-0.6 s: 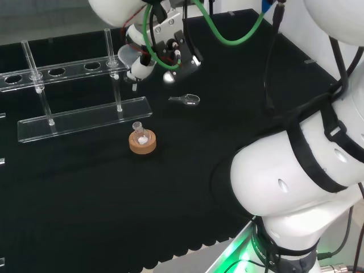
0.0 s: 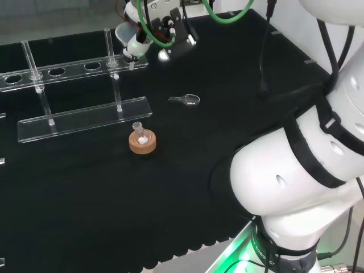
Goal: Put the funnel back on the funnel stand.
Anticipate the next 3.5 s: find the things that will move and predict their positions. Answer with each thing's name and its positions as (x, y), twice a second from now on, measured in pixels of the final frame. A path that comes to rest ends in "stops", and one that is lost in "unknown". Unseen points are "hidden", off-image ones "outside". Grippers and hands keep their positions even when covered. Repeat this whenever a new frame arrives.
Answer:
translucent white plastic funnel: (129, 43) (129, 35) (130, 27) (133, 29) (132, 35) (131, 42) (131, 48) (131, 55)
robot's hand: (131, 40) (130, 24) (131, 24) (135, 29) (132, 32) (132, 41) (121, 36) (120, 30)

